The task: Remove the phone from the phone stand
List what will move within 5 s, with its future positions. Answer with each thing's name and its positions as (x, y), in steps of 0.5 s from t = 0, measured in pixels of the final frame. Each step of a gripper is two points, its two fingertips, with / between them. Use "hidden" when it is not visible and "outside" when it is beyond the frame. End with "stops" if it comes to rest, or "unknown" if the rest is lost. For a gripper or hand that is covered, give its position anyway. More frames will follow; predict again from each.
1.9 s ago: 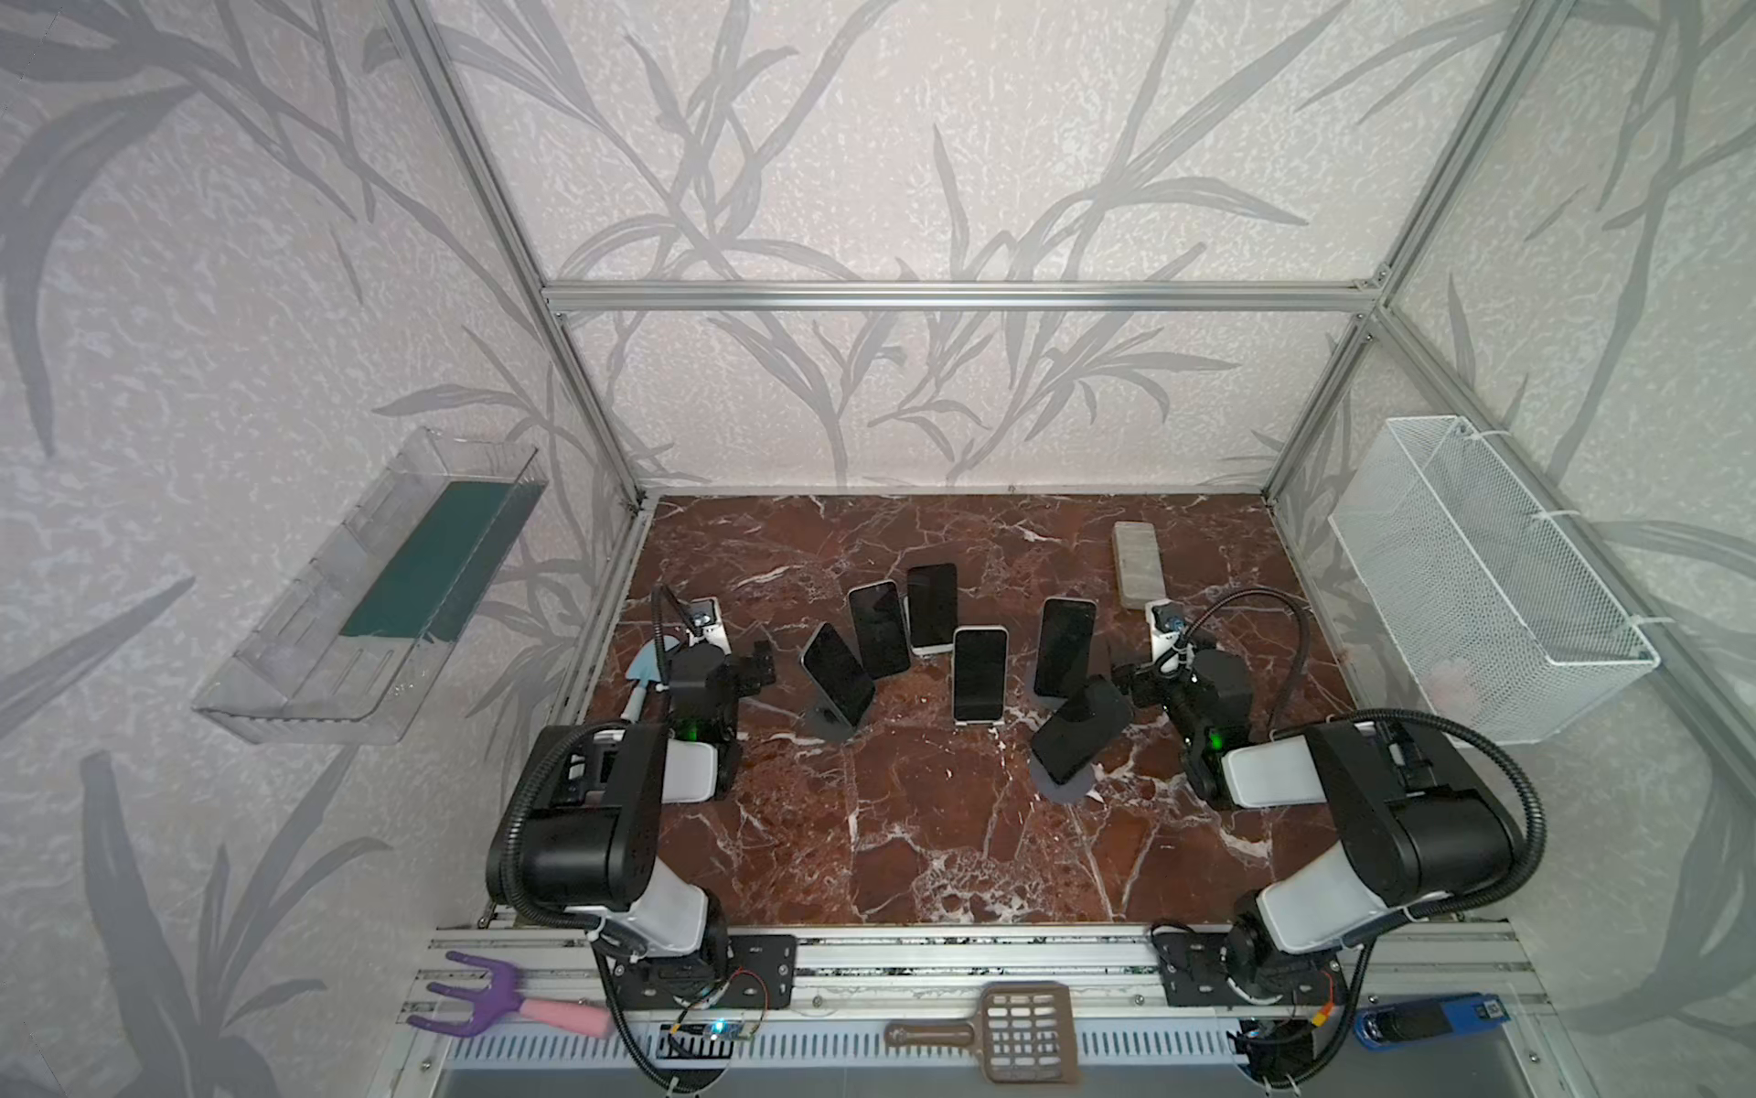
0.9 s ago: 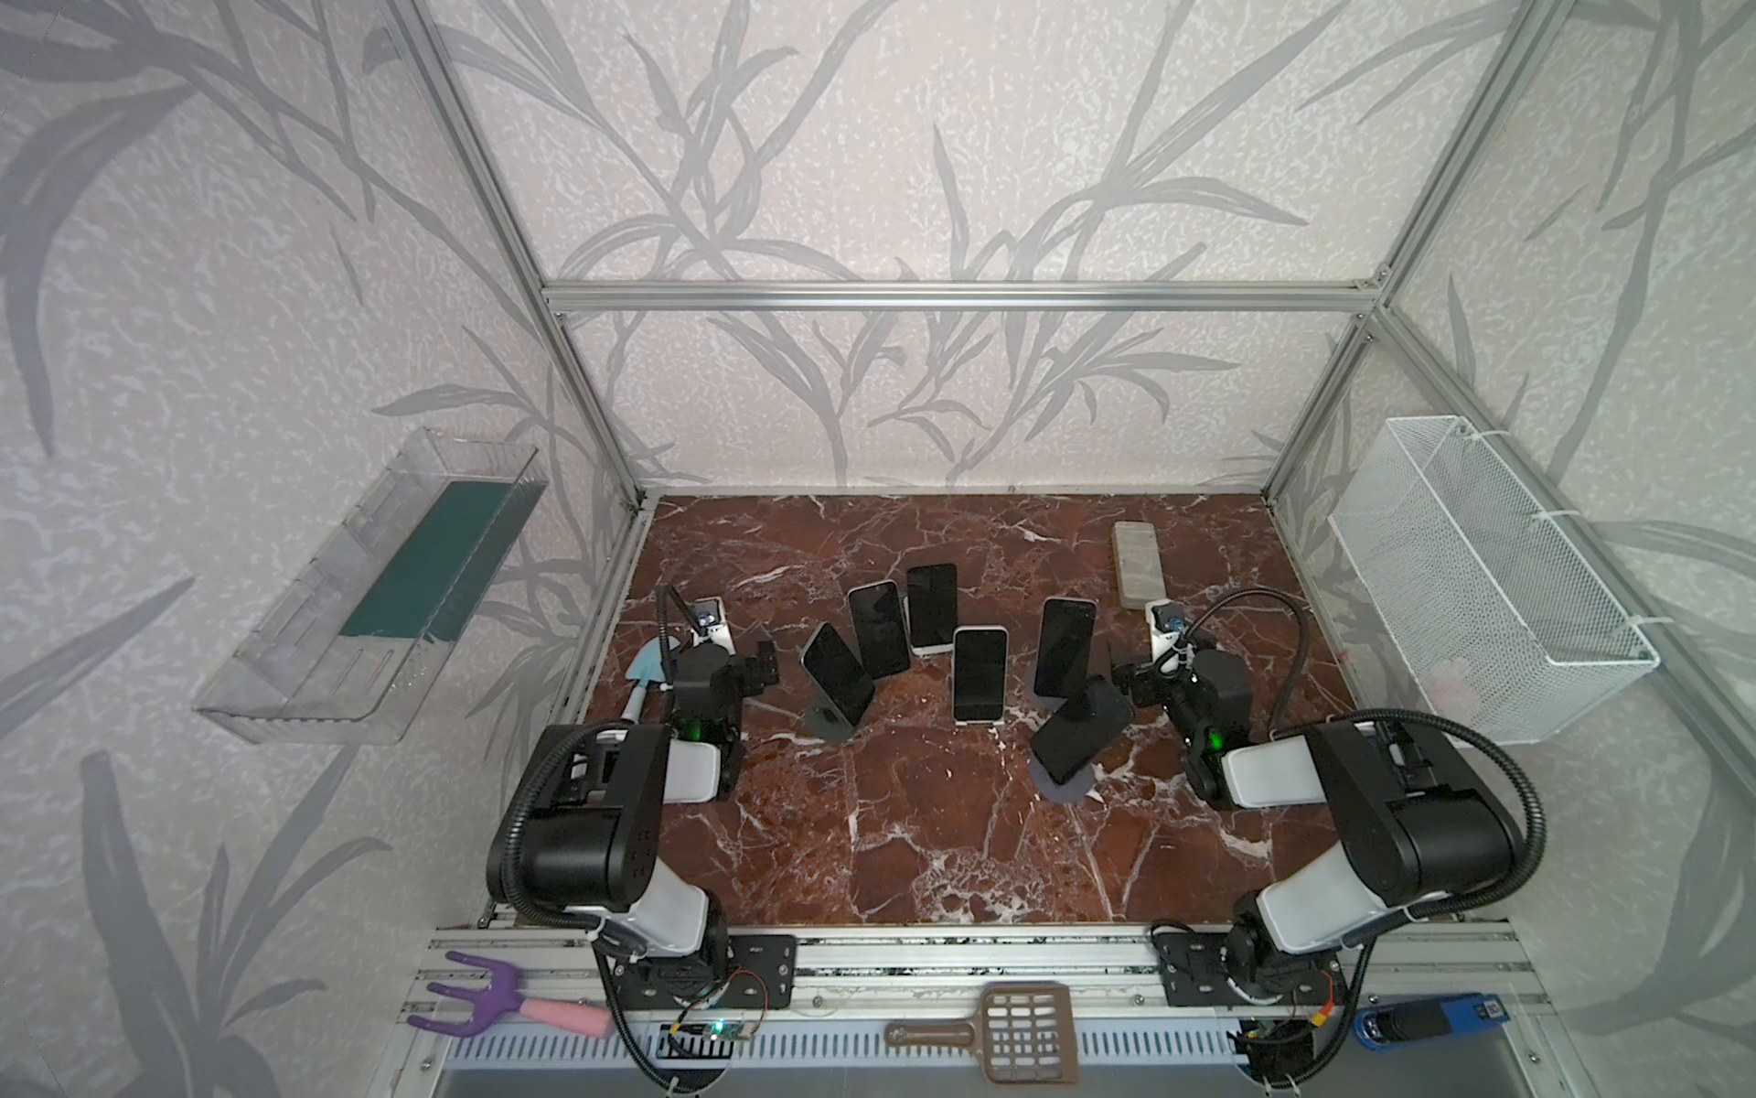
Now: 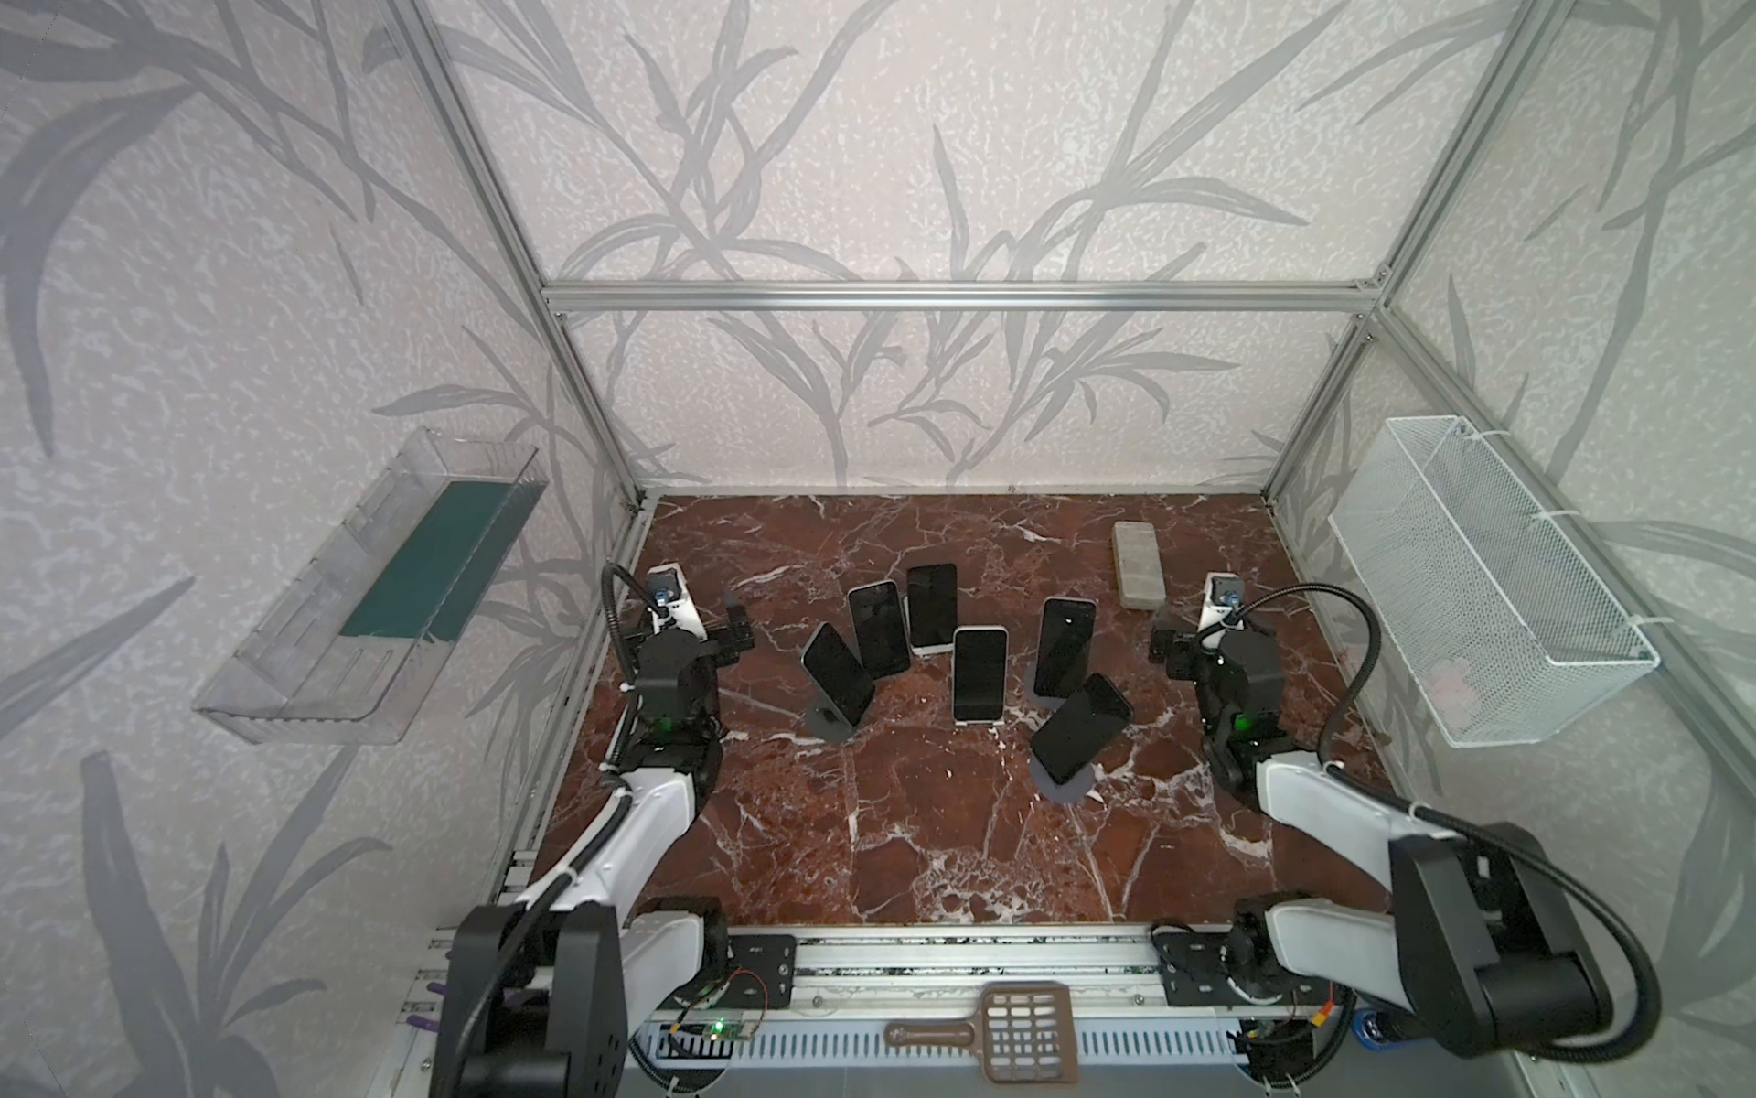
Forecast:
left gripper: (738, 604)/(749, 623) (689, 546)/(716, 574) (749, 533)/(763, 563) (785, 545)/(797, 567) (820, 557)/(831, 571) (889, 604)/(897, 620) (999, 813)/(974, 837) (1079, 780)/(1047, 814) (1108, 776)/(1066, 810) (1116, 757)/(1070, 792) (1117, 750)/(1070, 790)
right gripper: (1152, 631)/(1152, 651) (1210, 598)/(1194, 634) (1196, 601)/(1188, 648) (1181, 666)/(1183, 721) (1166, 730)/(1177, 793) (1155, 744)/(1177, 802) (1163, 716)/(1185, 771) (1182, 700)/(1197, 758) stops

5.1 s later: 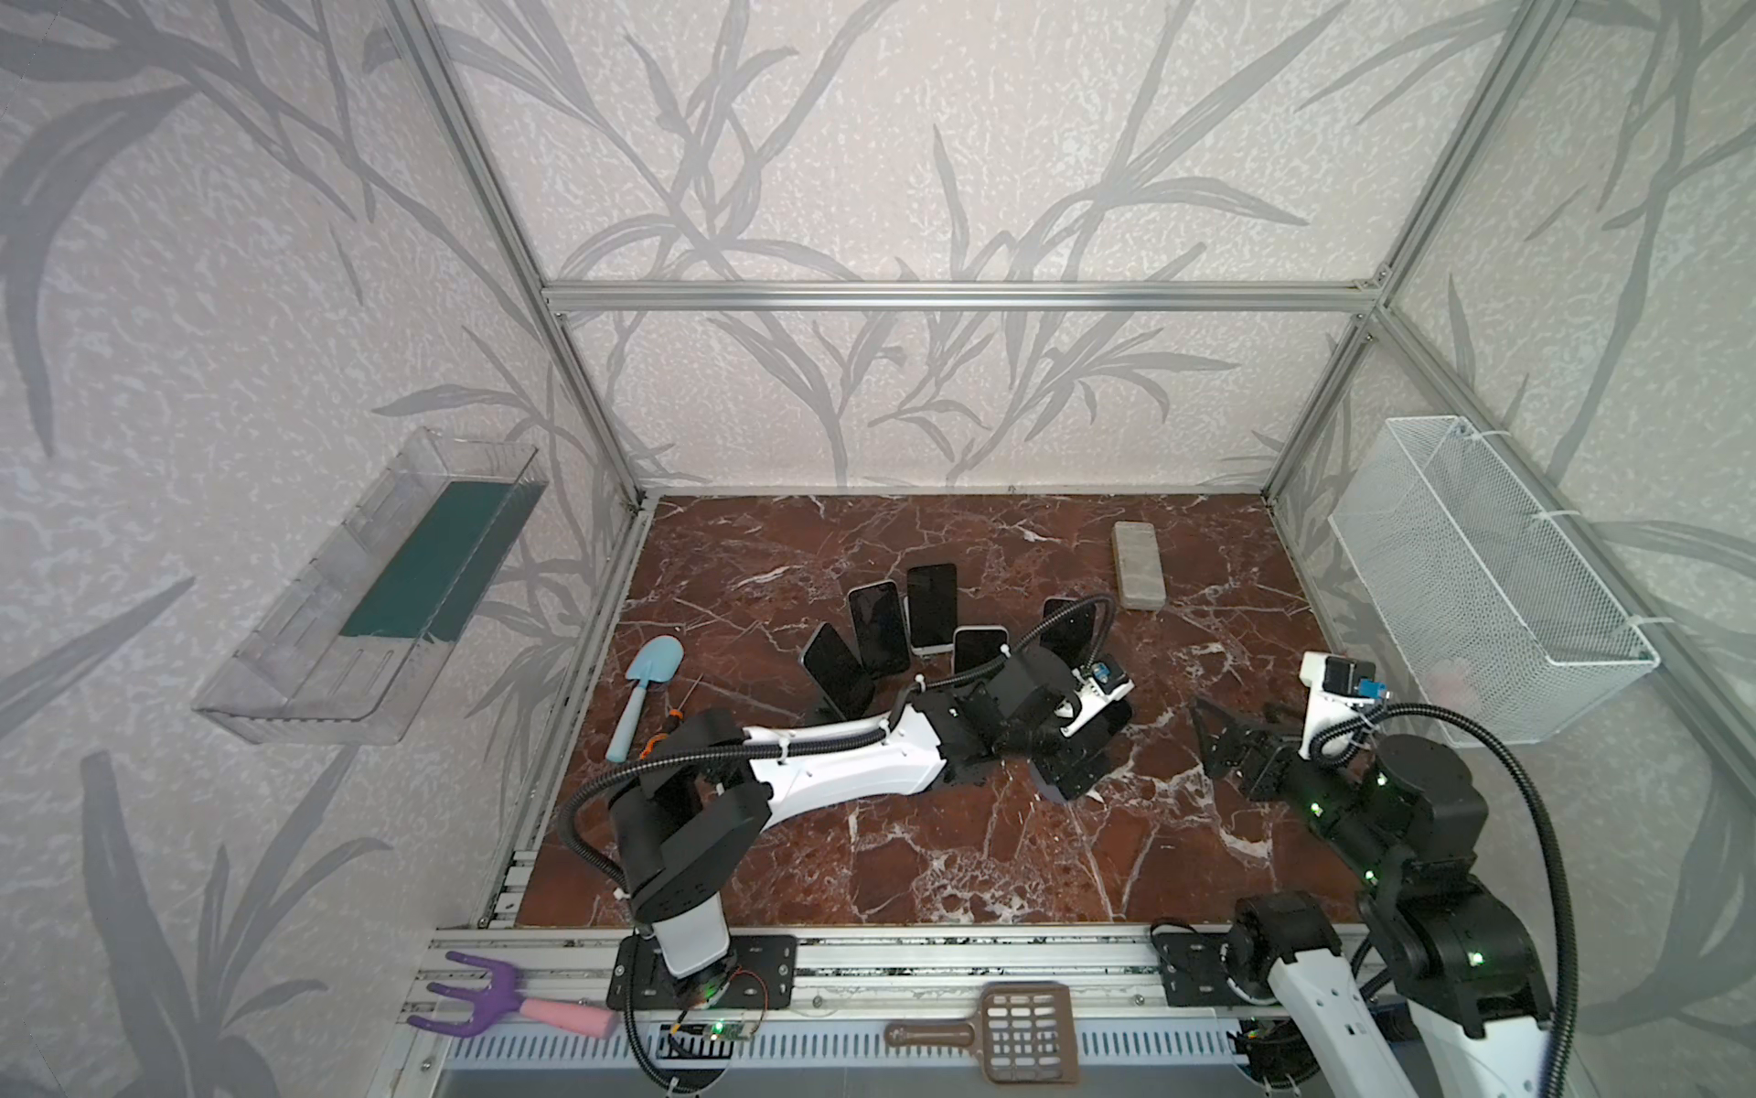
black phone: (1081, 727) (1081, 727) (1081, 727) (1081, 727) (1081, 727) (1081, 727) (1081, 729) (1080, 733) (1078, 730) (1074, 716) (1050, 696)
left gripper: (1117, 749)/(1070, 791) (1112, 746)/(1068, 784) (1105, 741)/(1064, 773) (1103, 741)/(1062, 771) (1100, 744)/(1062, 763) (1100, 747)/(1062, 755) (1100, 748)/(1062, 746) (1100, 755)/(1061, 743) (1097, 752)/(1058, 738) (1093, 738)/(1055, 723) (1070, 718)/(1032, 701)

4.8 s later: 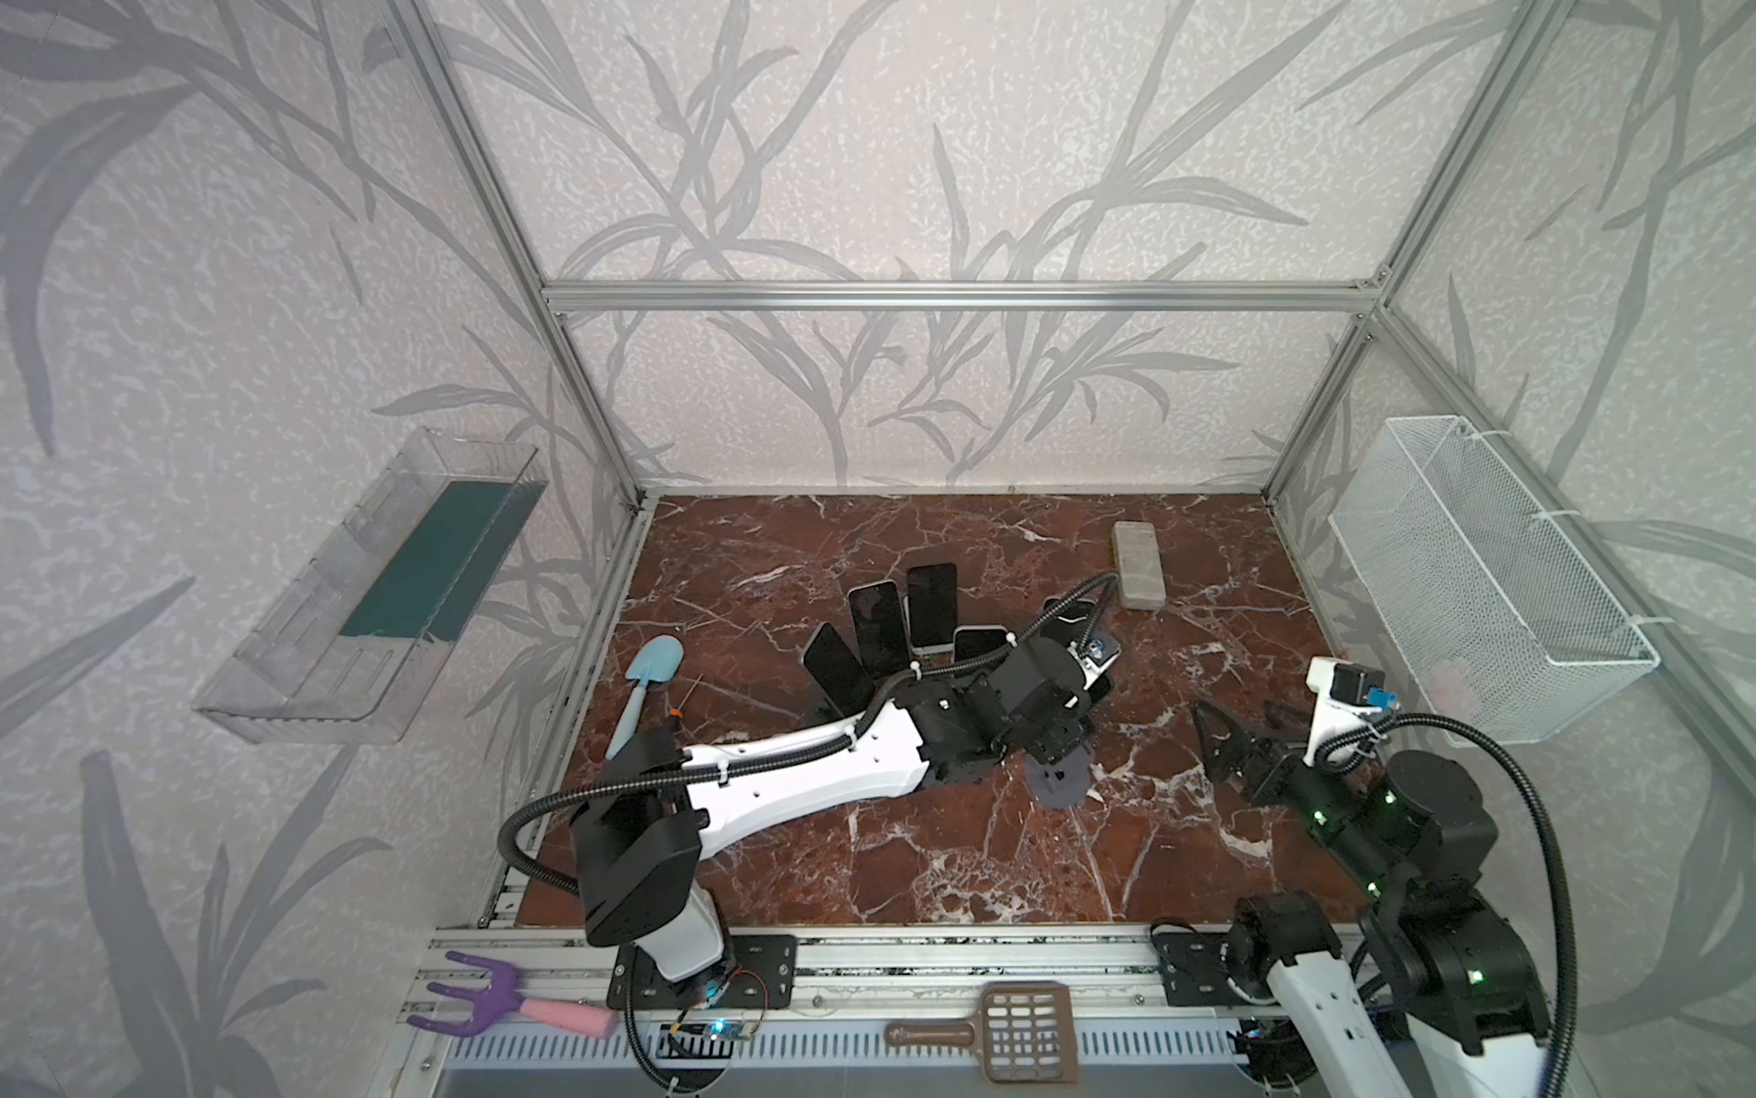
black phone: (1067, 705) (1023, 681) (934, 653) (838, 615) (768, 585) (741, 582) (744, 608) (747, 630) stops
left gripper: (1087, 727)/(1048, 711) (1045, 703)/(1007, 686) (958, 668)/(915, 653) (864, 624)/(816, 613) (796, 593)/(743, 585) (771, 585)/(719, 579) (773, 608)/(722, 604) (775, 627)/(725, 624) stops
right gripper: (1191, 700)/(1204, 763) (1188, 697)/(1204, 760) (1180, 691)/(1200, 755) (1173, 685)/(1195, 751) (1169, 684)/(1191, 749) (1158, 678)/(1182, 744) stops

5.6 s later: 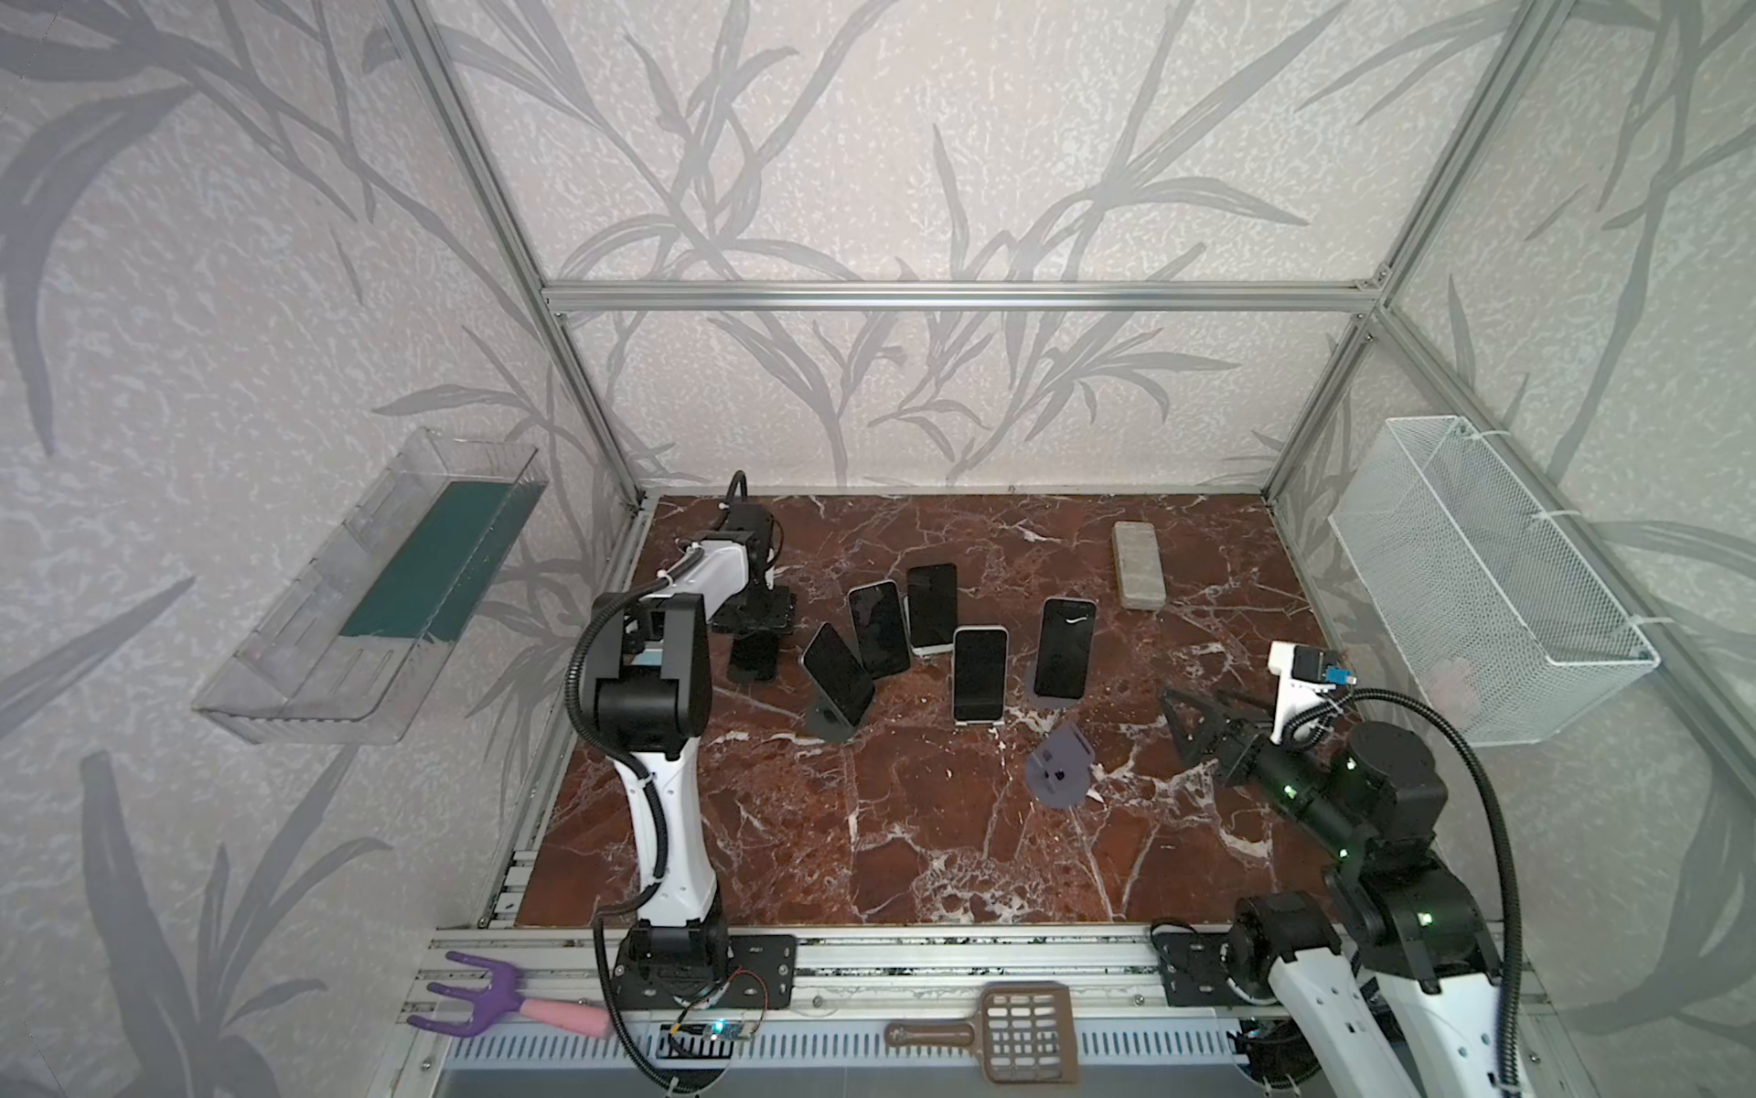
purple-grey phone stand: (1062, 766) (1062, 766) (1062, 766) (1062, 766) (1062, 766) (1062, 766) (1063, 764) (1091, 751) (1139, 708) (1135, 619) (1116, 557)
left gripper: (785, 634)/(733, 631) (787, 634)/(733, 631) (793, 634)/(727, 629) (785, 576)/(730, 574) (774, 568)/(752, 527) (801, 568)/(789, 525) (812, 568)/(804, 524) stops
right gripper: (1161, 689)/(1182, 755) (1161, 692)/(1182, 758) (1161, 692)/(1182, 760) (1155, 705)/(1182, 771) (1089, 733)/(1122, 796) (1076, 735)/(1103, 782) (1077, 734)/(1093, 764) (1106, 724)/(1119, 747) (1155, 686)/(1166, 705) (1153, 597)/(1161, 616) (1136, 536)/(1141, 554)

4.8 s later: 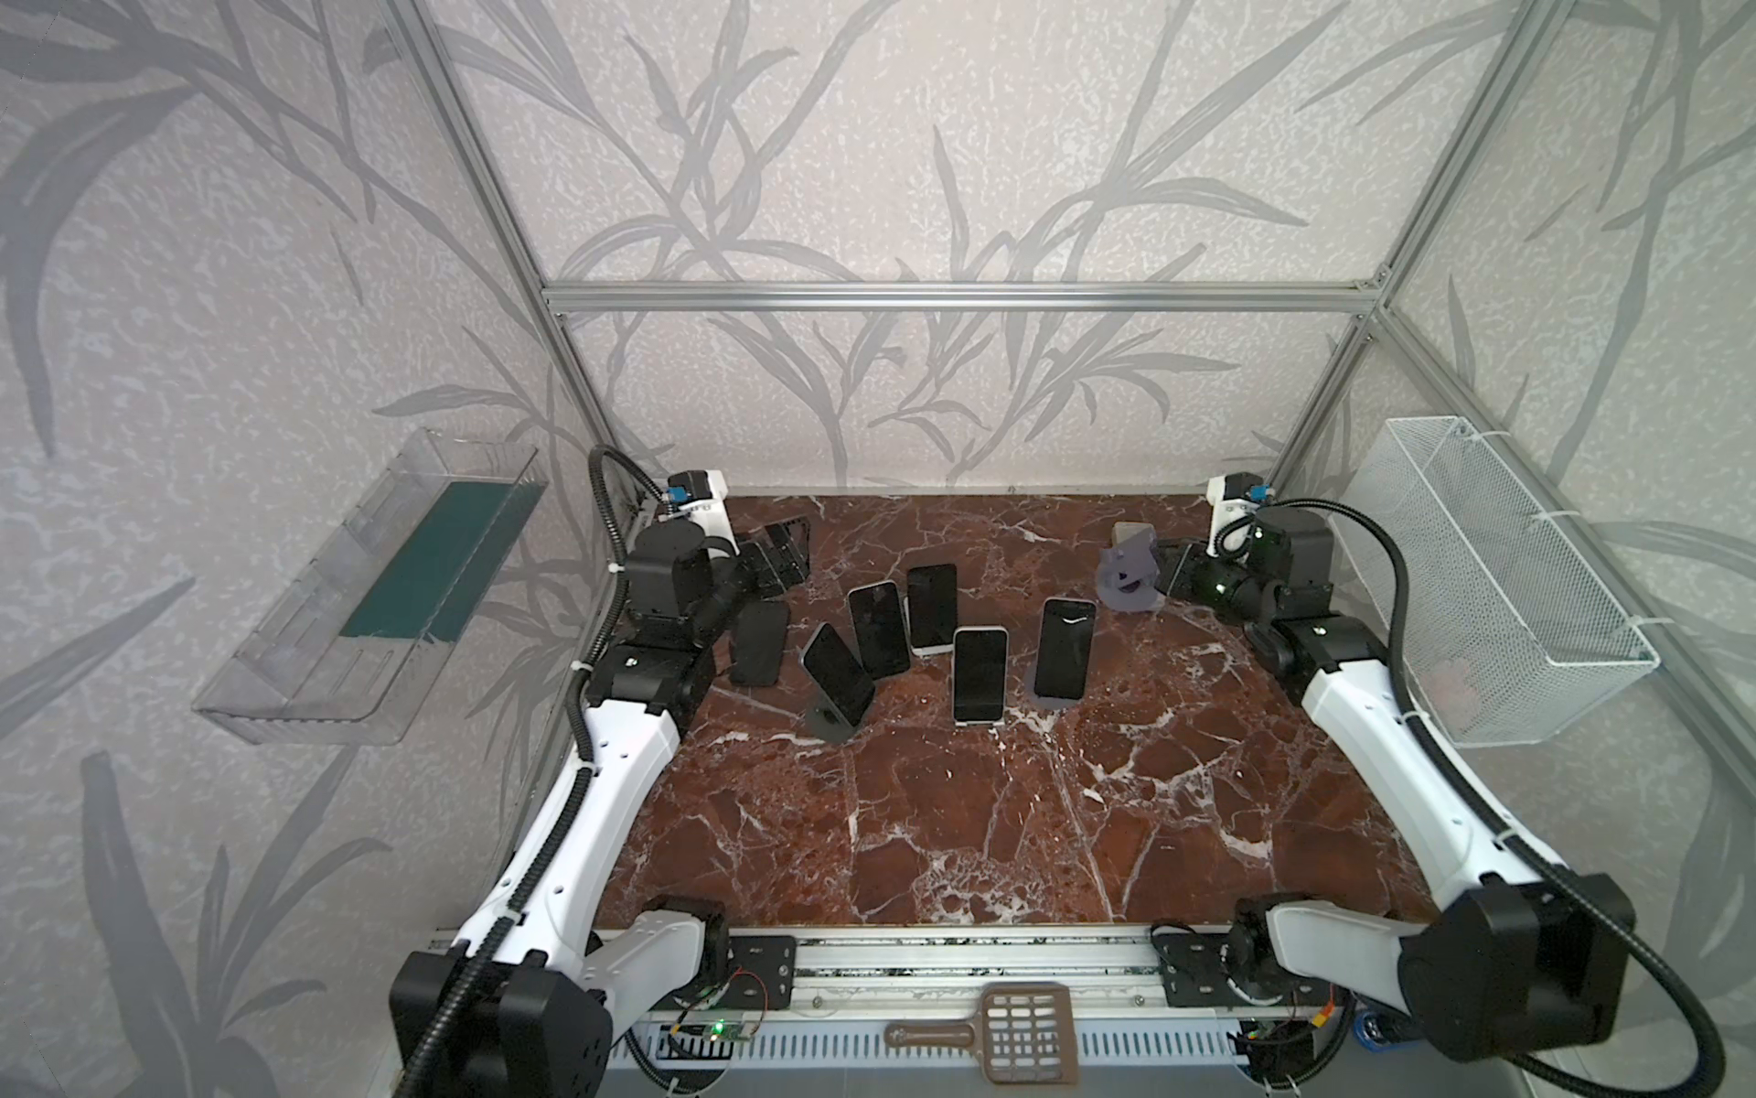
purple-grey phone stand: (1133, 571) (1097, 541) (1076, 554) stops
left gripper: (809, 565)/(804, 519) (815, 568)/(809, 524) (820, 565)/(823, 522) (825, 565)/(826, 522) (819, 572)/(815, 528) (811, 581)/(800, 537) (801, 581)/(784, 537) (808, 575)/(793, 531) (832, 586)/(822, 540) (813, 582)/(795, 535) (784, 573)/(760, 529)
right gripper: (1152, 549)/(1158, 568) (1117, 522)/(1122, 538) (1092, 530)/(1100, 546) (1087, 517)/(1098, 548) (1069, 526)/(1085, 567) (1046, 544)/(1067, 596) (983, 603)/(1021, 659) (952, 637)/(985, 700) (957, 662)/(986, 724) (886, 686)/(919, 740) (829, 674)/(864, 724)

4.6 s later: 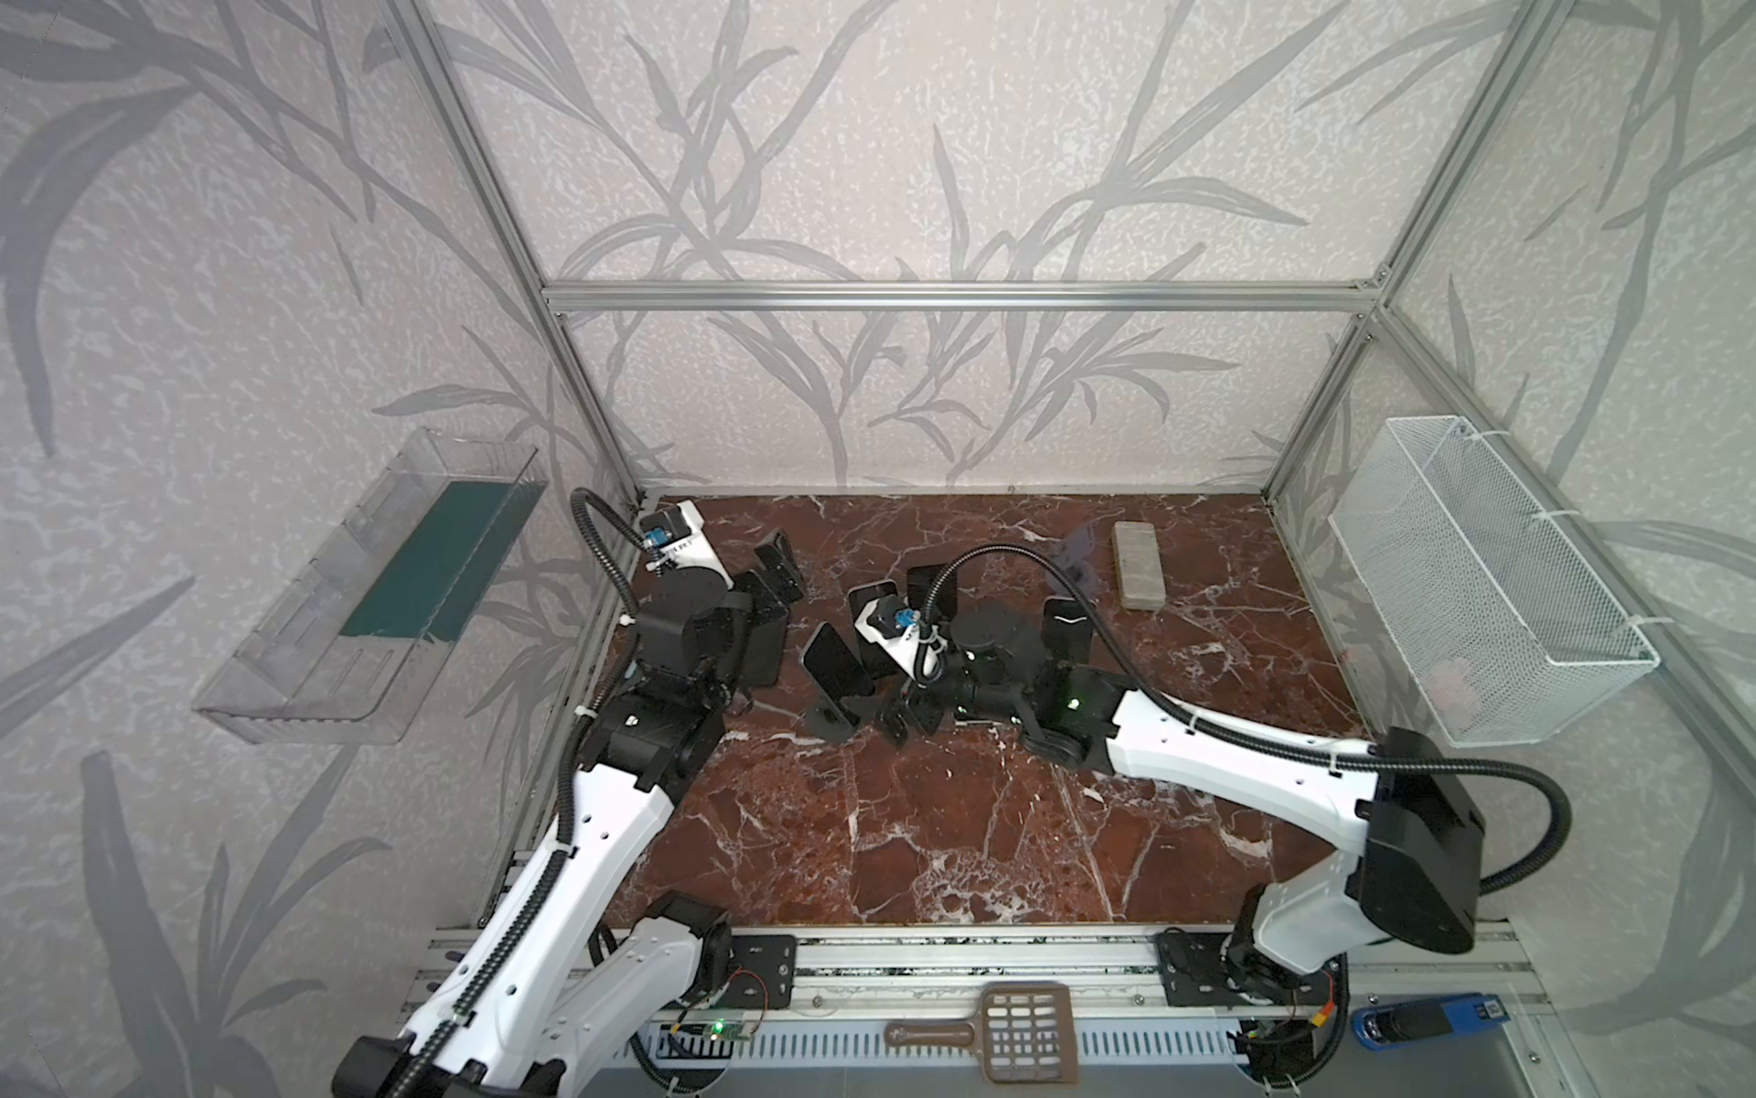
black phone: (837, 673) (837, 673) (837, 673) (837, 673) (837, 673) (839, 675) (842, 680) (852, 675) (878, 673) (940, 694) (999, 719)
left gripper: (804, 579)/(782, 533) (777, 571)/(752, 527) (775, 567)/(752, 523) (775, 567)/(753, 523) (777, 567)/(755, 523) (777, 565)/(755, 522) (777, 565)/(755, 522) (779, 567)/(759, 523) (789, 588)/(772, 546) (819, 659)/(807, 621) (848, 714)/(842, 675)
right gripper: (859, 692)/(895, 744) (818, 667)/(853, 716) (816, 667)/(853, 713) (815, 667)/(853, 709) (817, 672)/(855, 700) (819, 680)/(859, 691) (823, 687)/(863, 685) (833, 683)/(874, 676) (859, 682)/(900, 673) (921, 702)/(962, 690) (979, 727)/(1021, 714)

